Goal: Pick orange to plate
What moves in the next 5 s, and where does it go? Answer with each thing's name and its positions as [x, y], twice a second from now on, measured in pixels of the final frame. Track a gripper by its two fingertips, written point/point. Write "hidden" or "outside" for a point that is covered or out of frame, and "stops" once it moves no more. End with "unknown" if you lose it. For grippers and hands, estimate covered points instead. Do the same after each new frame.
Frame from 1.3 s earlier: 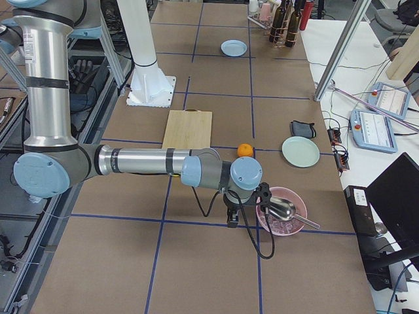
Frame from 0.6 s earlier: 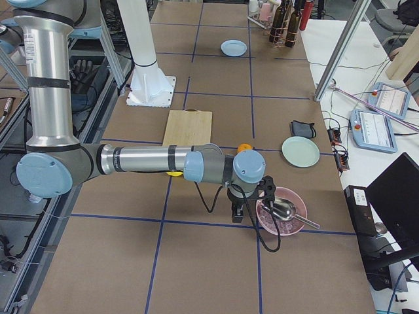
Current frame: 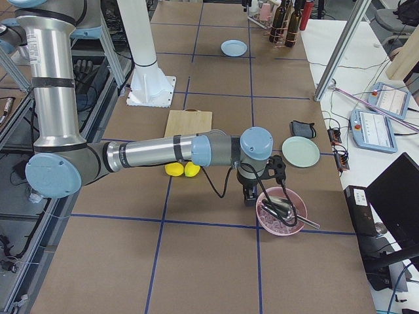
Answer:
light blue plate: [234, 48] [234, 48] [234, 48] [234, 48] [234, 48] [233, 48] [233, 49] [232, 49] [238, 42] [238, 56] [236, 78]
robot's left gripper: [249, 7]/[245, 12] [244, 24]/[240, 28] [242, 28]/[240, 33] [239, 36]/[237, 41] [237, 40]/[236, 44] [237, 41]/[236, 44] [237, 42]/[237, 43] [235, 41]/[235, 41] [235, 33]/[235, 33] [240, 49]/[240, 49] [231, 71]/[231, 71]
robot's right gripper: [244, 178]/[247, 201] [245, 171]/[250, 193] [247, 163]/[251, 185] [247, 157]/[250, 179] [246, 152]/[249, 173] [246, 151]/[248, 171] [246, 150]/[248, 171] [247, 149]/[249, 170] [247, 149]/[249, 169] [250, 142]/[251, 162] [251, 134]/[251, 152]

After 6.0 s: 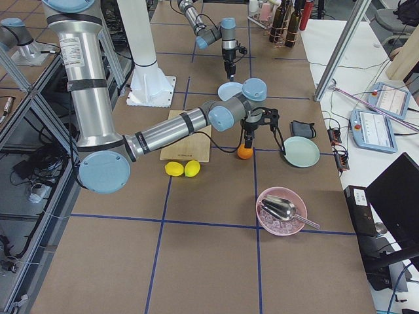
orange: [245, 151] [245, 151] [245, 151] [245, 151] [245, 151] [245, 151] [245, 151] [245, 151] [245, 149] [247, 144] [249, 138]
robot's left gripper: [229, 79]/[231, 81] [233, 66]/[237, 69] [236, 57]/[240, 60] [236, 55]/[241, 58] [236, 55]/[241, 57] [237, 55]/[241, 57] [237, 54]/[241, 56] [237, 53]/[241, 55] stops
robot's right gripper: [248, 129]/[247, 147] [244, 129]/[243, 145] [241, 130]/[241, 144] [241, 135]/[243, 149] [243, 140]/[244, 153] [247, 141]/[249, 155] [248, 143]/[250, 156] [247, 144]/[249, 157] [246, 144]/[248, 157] [246, 145]/[248, 156] [250, 134]/[252, 145]

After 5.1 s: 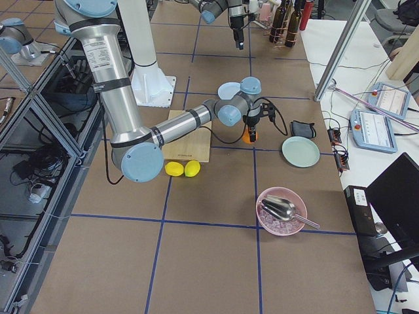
orange: [249, 136] [244, 114] [238, 92] [233, 91] [234, 91] stops
robot's left gripper: [238, 48]/[241, 50] [244, 37]/[244, 40] [253, 23]/[254, 26] [255, 15]/[254, 20] [256, 13]/[254, 19] [254, 14]/[253, 20] [253, 14]/[252, 20] [254, 6]/[250, 14] outside/[248, 2] outside/[241, 1] outside/[238, 1]
robot's right gripper: [251, 130]/[252, 141] [250, 106]/[250, 117] [241, 88]/[240, 98] [234, 87]/[234, 96] [236, 86]/[236, 95] [238, 85]/[237, 94] [237, 81]/[236, 93] [236, 82]/[237, 92] [245, 94]/[248, 106] [255, 119]/[261, 134] [250, 155]/[257, 175]

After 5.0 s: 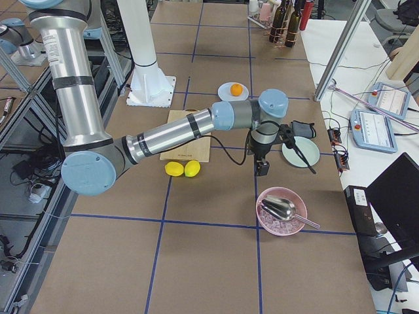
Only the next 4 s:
robot's left gripper: outside/[238, 1] outside/[237, 1] outside/[237, 1] outside outside stops
robot's right gripper: [250, 155]/[257, 175] [242, 179]/[249, 200] [240, 191]/[245, 213] [235, 194]/[238, 217] stops

